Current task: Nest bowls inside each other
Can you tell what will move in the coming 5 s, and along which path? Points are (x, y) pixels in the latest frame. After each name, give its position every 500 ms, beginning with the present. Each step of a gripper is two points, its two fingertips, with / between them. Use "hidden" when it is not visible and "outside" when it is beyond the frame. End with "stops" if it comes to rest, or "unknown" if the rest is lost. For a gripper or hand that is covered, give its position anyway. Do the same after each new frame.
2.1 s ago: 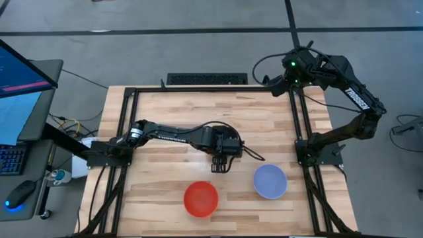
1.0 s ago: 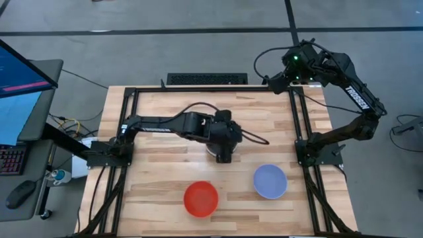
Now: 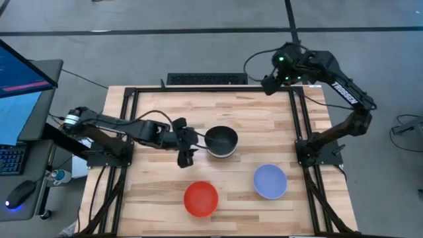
red bowl: (201, 199) (201, 199) (201, 200) (202, 201) (202, 201) (202, 201) (200, 199) (198, 198) (204, 172) (210, 147) (212, 139)
robot's left gripper: (196, 138)/(198, 148) (189, 156)/(190, 166) (188, 172)/(188, 182) (195, 183)/(198, 192) (194, 177)/(197, 186) (193, 178)/(195, 187) (193, 183)/(194, 189) (199, 179)/(199, 180) (202, 146)/(202, 146) (211, 123)/(211, 123) (219, 124)/(219, 124)
robot's right gripper: (268, 83)/(277, 79) (259, 93)/(268, 88) (255, 99)/(264, 95) (256, 103)/(264, 97) (256, 104)/(264, 97) (256, 104)/(264, 97) (256, 105)/(264, 98) (256, 105)/(264, 98) (262, 104)/(270, 97) (267, 97)/(276, 91) (262, 98)/(271, 92)

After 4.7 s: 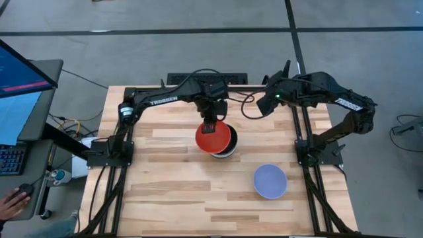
red bowl: (213, 137) (212, 140) (216, 143) (217, 145) (214, 145) stops
black bowl: (221, 140) (215, 143) (215, 145) (216, 146) (214, 148) stops
white bowl: (221, 143) (215, 145) (215, 147) (216, 149) (215, 150) stops
robot's left gripper: (215, 125)/(215, 125) (218, 127)/(218, 127) (213, 128)/(213, 128) (218, 127)/(218, 129) (216, 131)/(216, 132) (214, 131)/(214, 134) (217, 121)/(217, 128) (220, 118)/(219, 125) (217, 120)/(217, 127) (216, 123)/(216, 130) (213, 124)/(212, 131)
robot's right gripper: (266, 97)/(275, 91) (260, 99)/(270, 94) (259, 109)/(269, 103) (260, 109)/(270, 102) (261, 107)/(271, 101) (261, 107)/(270, 101) (262, 109)/(271, 102) (282, 166)/(288, 159) (284, 179)/(292, 172) (279, 172)/(288, 167) (275, 173)/(283, 168)

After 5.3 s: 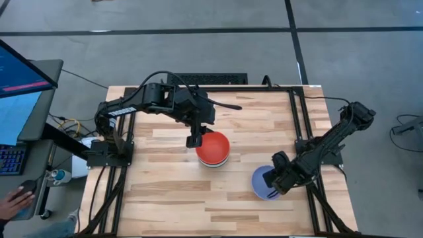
blue bowl: (268, 182) (257, 169) (239, 155) (219, 141) (211, 149) (212, 149) (214, 148) (214, 150) (213, 154) stops
black bowl: (213, 149) (213, 149) (213, 149) (213, 149) (213, 151) (213, 153) (212, 154) (212, 156) stops
white bowl: (213, 151) (213, 151) (213, 151) (213, 151) (213, 153) (213, 155) (212, 156) (212, 158) stops
robot's left gripper: (213, 124)/(212, 131) (210, 123)/(210, 130) (199, 125)/(199, 130) (175, 127)/(176, 132) (172, 131)/(173, 134) (171, 128)/(171, 131) (171, 129)/(172, 133) (170, 124)/(171, 128) (171, 124)/(171, 128) (170, 122)/(171, 126) (130, 117)/(129, 122)
robot's right gripper: (273, 175)/(279, 172) (271, 163)/(271, 163) (256, 144)/(256, 144) (231, 131)/(231, 131) (221, 138)/(222, 138) (225, 135)/(225, 135) (220, 134)/(221, 132) (221, 140)/(222, 138) (221, 143)/(224, 140) (219, 137)/(225, 129) (232, 105)/(234, 93)

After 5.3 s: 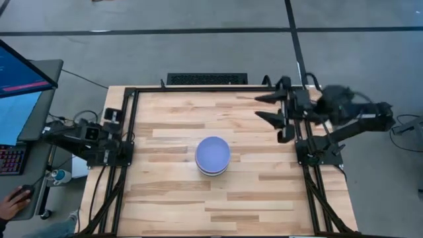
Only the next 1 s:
robot's left gripper: (117, 133)/(116, 138) (144, 121)/(144, 125) (145, 118)/(144, 122)
robot's right gripper: (256, 112)/(256, 98) (257, 114)/(259, 105) (271, 115)/(274, 105)

